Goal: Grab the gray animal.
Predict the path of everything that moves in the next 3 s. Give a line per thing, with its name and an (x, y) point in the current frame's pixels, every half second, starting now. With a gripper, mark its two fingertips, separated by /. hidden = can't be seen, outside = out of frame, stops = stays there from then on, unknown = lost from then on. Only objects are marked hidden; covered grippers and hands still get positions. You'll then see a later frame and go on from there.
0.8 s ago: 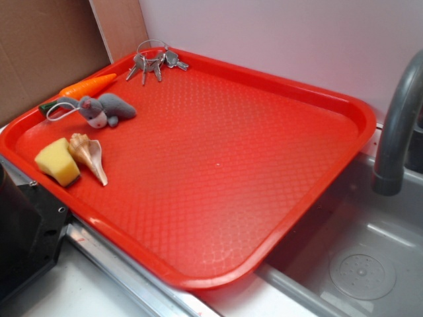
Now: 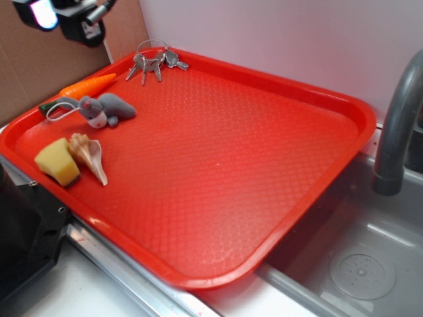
robot's right gripper: (47, 25)/(85, 36) (65, 52)/(100, 62) (74, 93)/(106, 100) (102, 114)/(131, 122) (99, 106)/(123, 112) (79, 28)/(105, 27) outside

